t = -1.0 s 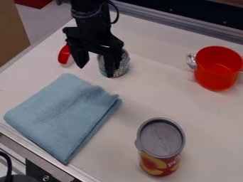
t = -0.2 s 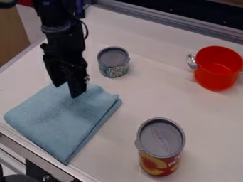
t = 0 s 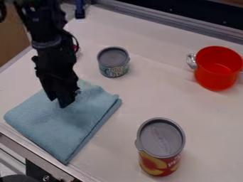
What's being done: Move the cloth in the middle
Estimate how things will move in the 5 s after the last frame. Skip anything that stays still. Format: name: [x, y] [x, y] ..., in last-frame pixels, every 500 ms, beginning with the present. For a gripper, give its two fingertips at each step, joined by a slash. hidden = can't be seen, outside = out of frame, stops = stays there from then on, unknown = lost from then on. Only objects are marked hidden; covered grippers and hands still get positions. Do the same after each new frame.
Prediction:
light blue folded cloth: [63, 116] [63, 116] [63, 116] [64, 117] [68, 121] [78, 126] [87, 122] [92, 122] [99, 122] [107, 120] [118, 118]
black robot gripper: [52, 100]/[63, 108] [57, 112]/[62, 115] [59, 115]/[63, 117] [60, 117]/[63, 119] [64, 121]/[67, 125] [73, 125]/[76, 129] [82, 120]/[84, 123] [88, 121]/[91, 124] [95, 121]/[98, 125] [103, 119]/[105, 122] [115, 115]/[118, 118]

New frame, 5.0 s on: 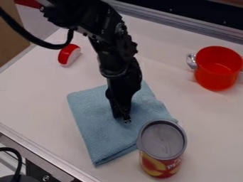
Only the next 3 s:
light blue folded cloth: [118, 118] [133, 115] [147, 111] [157, 108] stops
black robot gripper: [115, 115]/[118, 118] [130, 113]/[132, 116] [144, 110]/[147, 113] [153, 108]/[156, 111] [153, 104]/[158, 109] [140, 74]/[157, 90] [111, 64]/[134, 80]

